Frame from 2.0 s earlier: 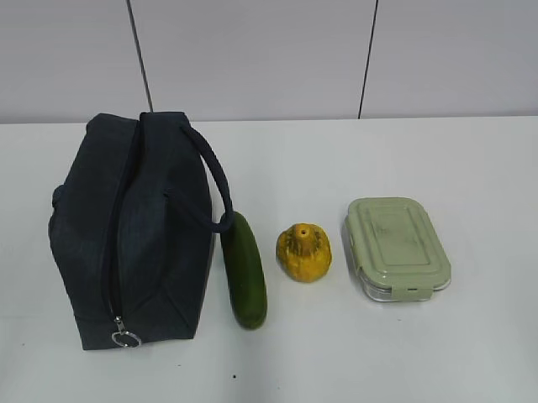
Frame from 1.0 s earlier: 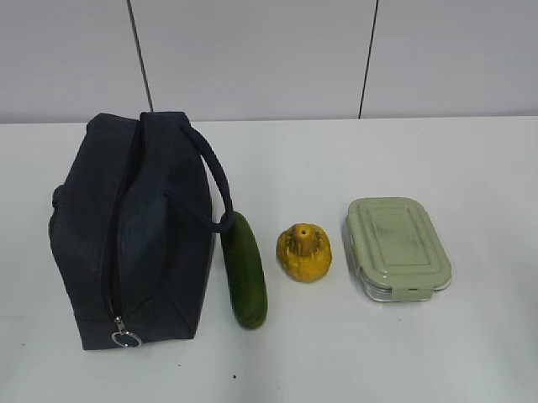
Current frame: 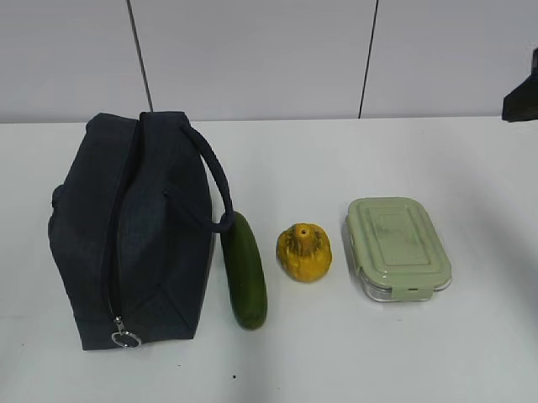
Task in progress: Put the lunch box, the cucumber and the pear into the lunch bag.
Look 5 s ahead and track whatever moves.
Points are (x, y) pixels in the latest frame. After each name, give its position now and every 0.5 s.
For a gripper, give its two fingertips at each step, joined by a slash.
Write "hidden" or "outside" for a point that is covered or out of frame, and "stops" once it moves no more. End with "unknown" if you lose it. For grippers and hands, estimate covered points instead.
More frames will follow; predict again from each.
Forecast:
robot's right gripper: (503, 117)/outside (452, 131)/(483, 141) (450, 137)/(462, 150) (432, 201)/(443, 212) (446, 239)/(457, 250) (459, 200)/(467, 214) (462, 202)/(472, 214) (439, 215)/(460, 232) (430, 227)/(452, 240) (430, 222)/(447, 233) (430, 229)/(453, 243)

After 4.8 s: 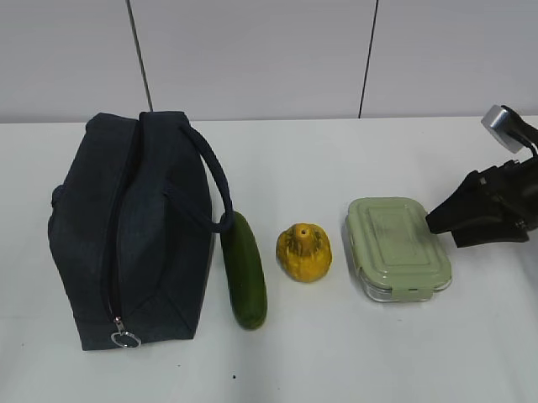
robot's left gripper: outside outside outside outside outside outside outside outside outside outside (0, 194)/(30, 185)
robot's right gripper: (431, 227)/(453, 239) (423, 242)/(446, 258) (412, 239)/(431, 257) (410, 235)/(428, 252) (410, 237)/(427, 253) (406, 241)/(418, 256) stops

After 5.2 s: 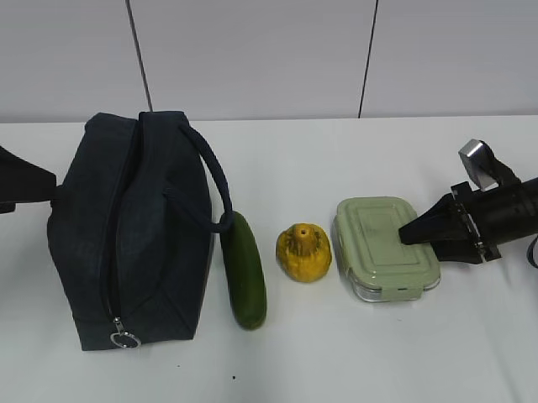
lunch box with green lid: (387, 249) (387, 248) (387, 248) (387, 247) (387, 246) (390, 244) (390, 240) (393, 225) (381, 192) (357, 155) (257, 100)
robot's left gripper: (19, 199)/(48, 189) (73, 231)/(94, 227) (87, 229)/(88, 229) (79, 242)/(95, 240) (86, 243)/(86, 243) (85, 244)/(85, 244) (85, 244)/(85, 244) (84, 243)/(84, 243) (83, 242)/(84, 242) (82, 237)/(82, 237) (81, 234)/(81, 234)
robot's right gripper: (405, 238)/(416, 252) (405, 237)/(415, 251) (404, 237)/(415, 251) (404, 237)/(415, 251) (404, 236)/(415, 251) (408, 233)/(420, 248) (408, 230)/(420, 246) (410, 216)/(423, 232) (414, 187)/(427, 205) (378, 146)/(390, 167) (291, 80)/(303, 105)

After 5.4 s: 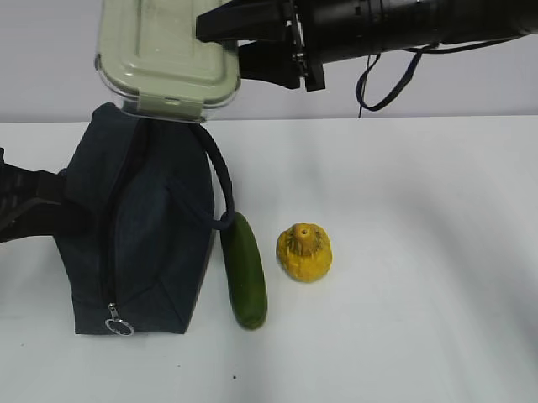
dark blue lunch bag: (138, 223) (141, 222) (144, 221) (147, 220) (147, 220) (147, 220) (145, 217) (143, 214) (142, 213) (140, 216) (140, 217)
lunch box with green lid: (169, 52) (171, 101) (173, 151) (178, 195) (169, 204) (158, 212) (155, 219) (152, 224) (150, 225) stops
robot's left gripper: (85, 223)/(85, 223) (89, 215)/(89, 215) (88, 211)/(88, 211) (88, 208)/(88, 208) (88, 207)/(88, 207) (88, 207)/(88, 207) (89, 208)/(89, 208) (89, 208)/(89, 208) (89, 209)/(90, 209) (92, 216)/(93, 216) (92, 216)/(93, 216)
robot's right gripper: (207, 28)/(222, 58) (163, 64)/(181, 92) (173, 118)/(191, 139) (198, 179)/(221, 192) (186, 176)/(211, 186) (161, 186)/(197, 194) (177, 147)/(213, 149) (262, 82)/(290, 73) (312, 176)/(338, 163) (294, 227)/(321, 207) (289, 241)/(314, 219)

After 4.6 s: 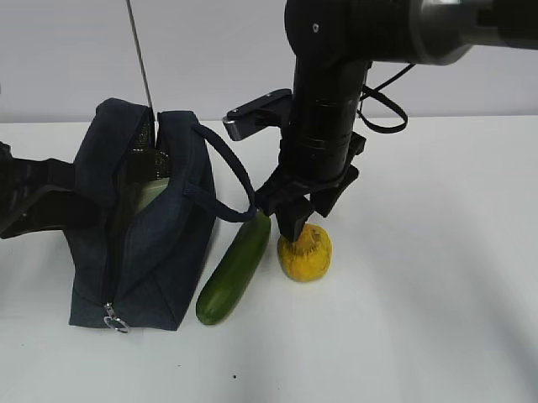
yellow pear: (304, 252) (304, 252) (304, 252) (306, 250) (310, 236) (290, 177) (189, 136) (152, 156) (153, 185) (150, 193) (149, 195)
robot's right gripper: (291, 234)/(318, 213) (287, 238)/(312, 218) (289, 245)/(312, 225) (296, 240)/(310, 227) (300, 223)/(313, 211) (302, 154)/(316, 142) (196, 104)/(215, 99) (154, 149)/(171, 145) (145, 154)/(172, 150) (168, 124)/(198, 119) (240, 139)/(253, 136)

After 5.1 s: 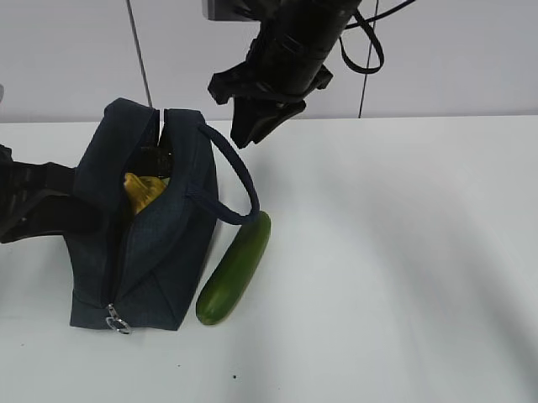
green cucumber: (234, 269) (234, 269) (234, 269) (234, 269) (234, 269) (234, 269) (240, 269) (263, 264) (286, 260) (295, 257) (318, 245)
robot's right gripper: (240, 139)/(253, 136) (241, 138)/(254, 137) (217, 145)/(237, 145) (263, 235)/(283, 230) (231, 254)/(259, 252) (206, 257)/(257, 261) (215, 254)/(260, 262) (257, 264)/(301, 259) (273, 264)/(308, 256) (284, 266)/(312, 257) (308, 234)/(334, 220)

